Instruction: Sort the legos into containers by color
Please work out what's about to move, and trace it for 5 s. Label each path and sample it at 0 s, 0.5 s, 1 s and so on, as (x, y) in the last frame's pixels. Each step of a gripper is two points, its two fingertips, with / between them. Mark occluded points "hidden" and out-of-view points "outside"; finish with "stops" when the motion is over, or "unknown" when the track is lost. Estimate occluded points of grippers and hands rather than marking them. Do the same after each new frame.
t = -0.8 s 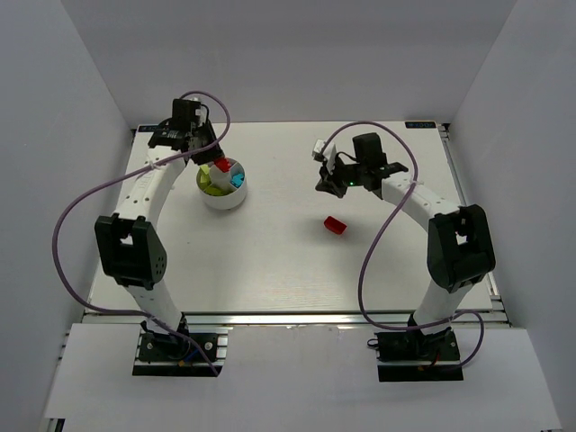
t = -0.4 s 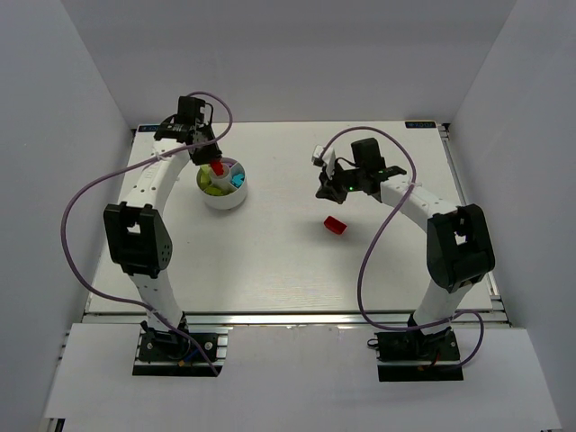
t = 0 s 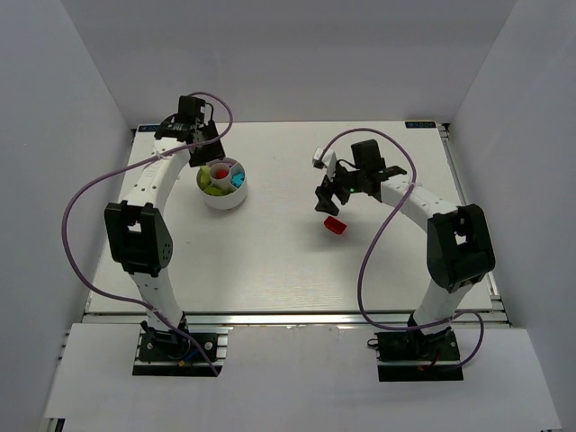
red lego brick: (335, 225) (335, 225) (325, 220) (316, 216) (299, 212) (288, 211) (286, 208) (274, 190) (233, 173) (218, 163) (217, 164)
robot's left gripper: (205, 163)/(221, 158) (202, 165)/(221, 157) (213, 199)/(228, 189) (231, 205)/(243, 194) (272, 211)/(282, 203) (280, 211)/(287, 205) (283, 205)/(286, 203) (268, 184)/(272, 183) (218, 165)/(223, 164) (211, 154)/(215, 153) (210, 157)/(215, 157)
robot's right gripper: (316, 208)/(325, 187) (330, 222)/(343, 203) (335, 237)/(346, 222) (333, 233)/(337, 225) (298, 221)/(300, 211) (289, 219)/(291, 209) (288, 216)/(290, 207) (286, 221)/(292, 196) (299, 216)/(299, 211) (303, 215)/(304, 212) (304, 215)/(306, 209)

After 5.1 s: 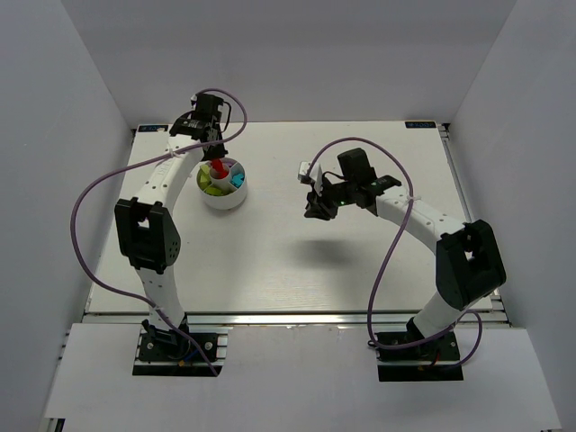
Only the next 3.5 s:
robot's left gripper: (210, 158)/(215, 157) (205, 162)/(220, 159) (193, 166)/(222, 158) (207, 184)/(232, 175) (208, 180)/(233, 172) (206, 183)/(231, 176) (208, 190)/(232, 182) (205, 191)/(229, 184)
robot's right gripper: (304, 215)/(306, 209) (305, 215)/(306, 208) (311, 206)/(322, 183) (332, 188)/(352, 171) (339, 186)/(363, 173) (347, 196)/(372, 185) (356, 208)/(382, 197) (355, 211)/(381, 200)

